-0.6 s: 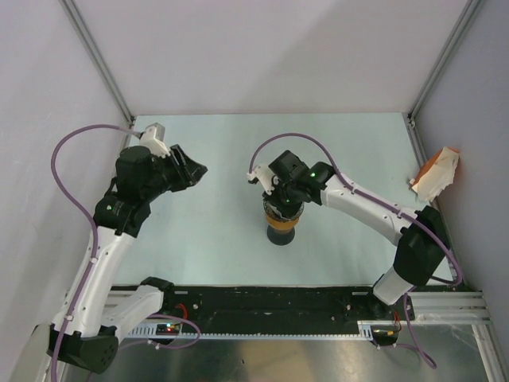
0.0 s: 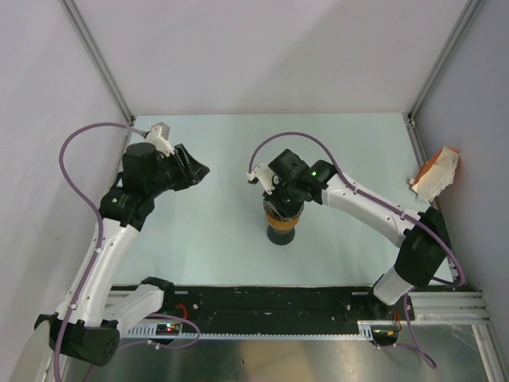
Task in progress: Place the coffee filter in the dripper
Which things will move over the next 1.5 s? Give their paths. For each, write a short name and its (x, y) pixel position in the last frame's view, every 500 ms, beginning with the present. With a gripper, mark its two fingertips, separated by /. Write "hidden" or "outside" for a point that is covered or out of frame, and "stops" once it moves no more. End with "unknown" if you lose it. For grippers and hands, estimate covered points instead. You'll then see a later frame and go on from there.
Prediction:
robot's left gripper: (197, 172)/(208, 169) (198, 172)/(209, 169) (195, 167)/(216, 163) (188, 144)/(215, 149)
robot's right gripper: (282, 214)/(282, 214) (281, 208)/(282, 208) (281, 188)/(284, 184) (338, 149)/(356, 142)

